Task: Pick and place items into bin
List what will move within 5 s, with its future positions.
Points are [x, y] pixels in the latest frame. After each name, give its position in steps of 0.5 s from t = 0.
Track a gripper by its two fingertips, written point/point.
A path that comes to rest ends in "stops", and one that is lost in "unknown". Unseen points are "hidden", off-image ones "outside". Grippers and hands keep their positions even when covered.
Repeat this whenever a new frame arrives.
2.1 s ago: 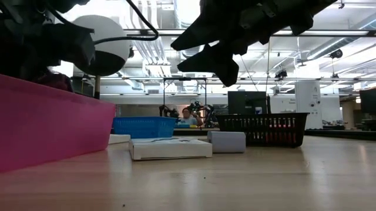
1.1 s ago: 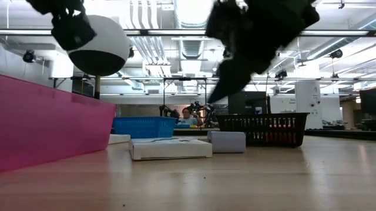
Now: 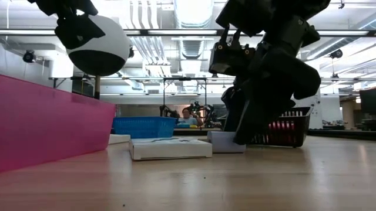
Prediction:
small gray box: [227, 142] [226, 142] [223, 126] [232, 116] [245, 108] [252, 108] [254, 114] hidden hidden hidden hidden
robot's left gripper: [103, 25]/[97, 3] [103, 25]/[97, 3] [103, 25]/[97, 3] [103, 25]/[97, 4] [103, 26]/[97, 4] [103, 26]/[97, 5] [103, 27]/[97, 5] [103, 27]/[97, 6] [103, 28]/[97, 7] [104, 28]/[98, 8] [124, 17]/outside
robot's right gripper: [235, 145]/[224, 144] [232, 145]/[224, 144] [224, 128]/[219, 130] [232, 90]/[230, 93] [249, 91]/[251, 96] [259, 116]/[266, 119] [254, 113]/[262, 117] [253, 113]/[262, 117] [233, 91]/[242, 99] [207, 8]/[207, 25] outside/[199, 7]

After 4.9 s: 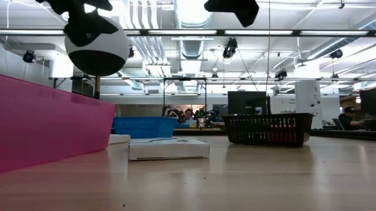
robot's left gripper: [117, 20]/outside [140, 39]/[140, 21] [149, 53]/[149, 29] [162, 68]/[164, 44] [165, 104]/[172, 82] [172, 103]/[175, 92] [160, 112]/[160, 112] [154, 132]/[154, 132] [168, 129]/[168, 129] [160, 129]/[160, 129] [161, 141]/[161, 141]
robot's right gripper: outside/[203, 8] [185, 12]/[185, 13] [199, 22]/[198, 22] [212, 49]/[204, 63] [229, 56]/[211, 73] [224, 51]/[206, 67] [198, 90]/[183, 94] [180, 113]/[170, 112] [179, 121]/[173, 111] [182, 124]/[176, 115] [186, 128]/[177, 115]

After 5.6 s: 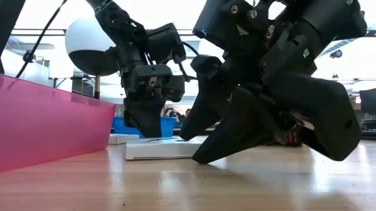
white and green Acer box: [166, 148] [166, 148] [157, 135] [148, 122] [145, 112] [143, 108] [142, 108] [146, 117] [150, 122] [147, 132] [142, 148]
robot's left gripper: [161, 140]/[161, 140] [160, 140]/[160, 140] [160, 140]/[160, 140] [159, 139]/[159, 139] [164, 134]/[164, 134] [166, 131]/[166, 131] [167, 130]/[167, 130] [174, 123]/[174, 123] [176, 122]/[176, 122] [168, 136]/[168, 136] [172, 138]/[172, 138]
robot's right gripper: [196, 171]/[184, 150] [189, 158]/[180, 137] [166, 120]/[163, 103] [164, 109]/[163, 92] [161, 82]/[163, 68] [156, 78]/[159, 64] [156, 78]/[159, 66] [160, 91]/[166, 81] [167, 101]/[171, 90] [166, 91]/[171, 82] [168, 85]/[168, 84]

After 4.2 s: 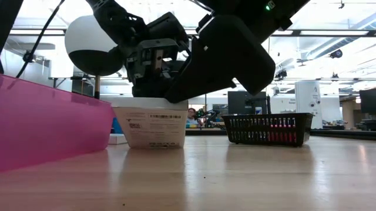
white and green Acer box: [150, 123] [145, 138] [141, 151] [141, 151] [140, 151] [138, 151] [141, 151] [143, 151] [143, 151] [147, 151] [160, 153]
pink plastic bin: [52, 123] [52, 123] [52, 123] [52, 123] [52, 123] [52, 123] [52, 123] [52, 123] [50, 123] [45, 124] [44, 124]
robot's left gripper: [175, 123]/[175, 123] [166, 140]/[166, 140] [174, 138]/[174, 138] [173, 138]/[173, 138] [170, 140]/[170, 140] [166, 138]/[166, 138] [196, 118]/[196, 118] [193, 95]/[193, 95] [134, 110]/[134, 110] [126, 136]/[126, 136] [160, 134]/[160, 134]
robot's right gripper: [166, 100]/[171, 90] [165, 78]/[170, 71] [173, 108]/[170, 102] [172, 129]/[168, 115] [166, 127]/[164, 115] [167, 126]/[165, 113] [196, 102]/[195, 96] [228, 103]/[222, 97] [228, 106]/[223, 97] [232, 109]/[226, 100] [239, 114]/[232, 105]

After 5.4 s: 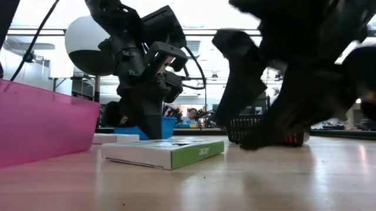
white and green Acer box: [163, 154] [165, 154] [164, 153] [161, 148] [149, 123] [132, 105] [170, 163] [161, 163] [152, 162] [150, 162] [147, 162]
pink plastic bin: [44, 124] [44, 124] [44, 124] [44, 124] [44, 124] [42, 124] [42, 124] [42, 124] [42, 124] [38, 124] [35, 124]
robot's left gripper: [161, 131]/[161, 131] [152, 142]/[152, 142] [150, 144]/[150, 144] [153, 140]/[153, 140] [142, 125]/[142, 125] [113, 113]/[113, 113] [139, 96]/[139, 96] [136, 105]/[136, 105] [133, 118]/[133, 118] [106, 123]/[106, 123] [113, 150]/[113, 150]
robot's right gripper: [240, 148]/[218, 126] [222, 158]/[198, 131] [221, 164]/[195, 134] [198, 140]/[180, 114] [189, 122]/[171, 96] [172, 73]/[161, 52] [171, 69]/[158, 51] [261, 155]/[216, 129] [219, 160]/[181, 128] [214, 157]/[177, 127] [223, 163]/[184, 133]

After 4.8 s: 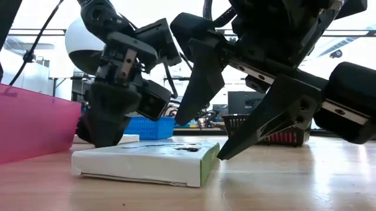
white and green Acer box: [149, 162] [143, 162] [136, 162] [129, 158] [122, 141] [122, 122] [133, 106] [145, 91] [158, 74] [172, 50] [186, 37]
robot's left gripper: [108, 143]/[108, 143] [119, 151]/[119, 151] [113, 152]/[113, 152] [106, 144]/[106, 144] [112, 145]/[112, 145] [120, 135]/[120, 135] [133, 121]/[133, 121] [147, 115]/[147, 115] [168, 99]/[168, 99] [164, 82]/[164, 82] [173, 56]/[173, 56]
robot's right gripper: [216, 158]/[179, 128] [243, 174]/[195, 143] [226, 175]/[181, 142] [185, 164]/[152, 132] [150, 125]/[128, 96] [146, 103]/[126, 79] [164, 87]/[141, 70] [167, 72]/[141, 59] [175, 36]/[147, 32] [196, 32]/[161, 27] [210, 38]/[178, 26]

